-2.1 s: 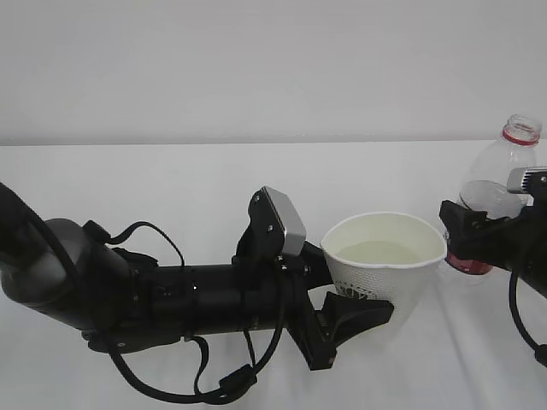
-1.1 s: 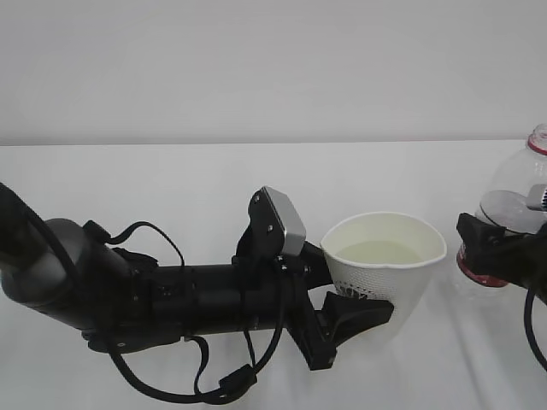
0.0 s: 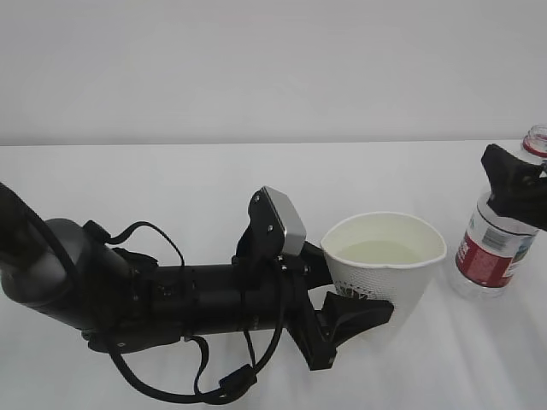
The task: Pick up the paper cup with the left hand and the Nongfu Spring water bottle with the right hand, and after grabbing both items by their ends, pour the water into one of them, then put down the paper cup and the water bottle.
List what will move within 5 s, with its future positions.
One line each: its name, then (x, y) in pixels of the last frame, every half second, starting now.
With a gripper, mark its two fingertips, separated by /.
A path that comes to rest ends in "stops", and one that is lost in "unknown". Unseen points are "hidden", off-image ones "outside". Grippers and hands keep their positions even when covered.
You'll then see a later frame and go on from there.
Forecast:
white paper cup with green logo: (380, 273) (380, 273) (378, 268) (371, 256) (354, 234) (329, 211) (272, 183) (216, 155) (199, 162) (185, 177) (173, 198)
robot's left gripper: (362, 274)/(385, 307) (362, 274)/(385, 307) (361, 274)/(385, 307) (354, 260)/(380, 289) (347, 248)/(373, 276) (314, 214)/(341, 236) (255, 181)/(280, 195) (204, 163)/(230, 173) (181, 172)/(206, 181) (177, 186)/(202, 194) (162, 209)/(189, 216)
robot's right gripper: (491, 156)/(543, 158) (501, 137)/outside (522, 105)/outside (539, 82)/outside stops

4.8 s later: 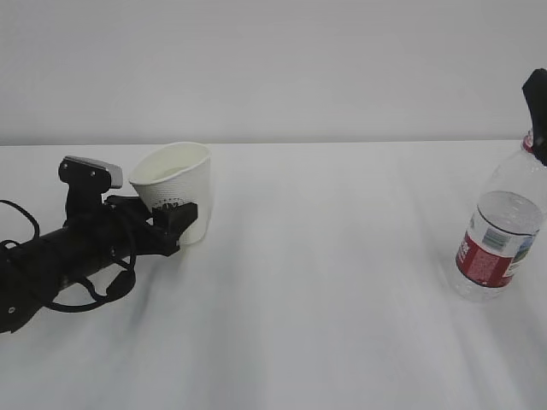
white paper cup with green logo: (175, 193) (168, 207) stops
robot's left gripper: (165, 203)/(191, 210) (158, 218)/(185, 225) (155, 217)/(183, 224) (149, 215)/(185, 222) (149, 215)/(185, 222) (148, 214)/(187, 222) (145, 219)/(185, 225) (138, 240)/(178, 245) (129, 241)/(168, 246) (128, 223)/(164, 228) (118, 175)/(155, 180)
robot's right gripper: (536, 83)/outside (536, 82)/outside (536, 82)/outside (536, 82)/outside (536, 82)/outside (536, 82)/outside (536, 82)/outside (536, 82)/outside (536, 82)/outside (538, 67)/outside outside

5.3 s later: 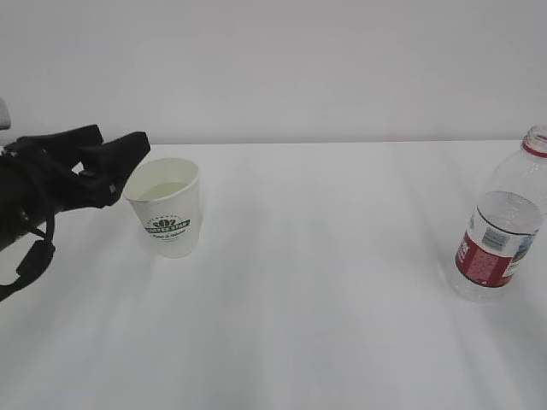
robot's left gripper: (102, 134)/(142, 139) (44, 75)/(92, 81) outside/(25, 69) outside outside outside stops

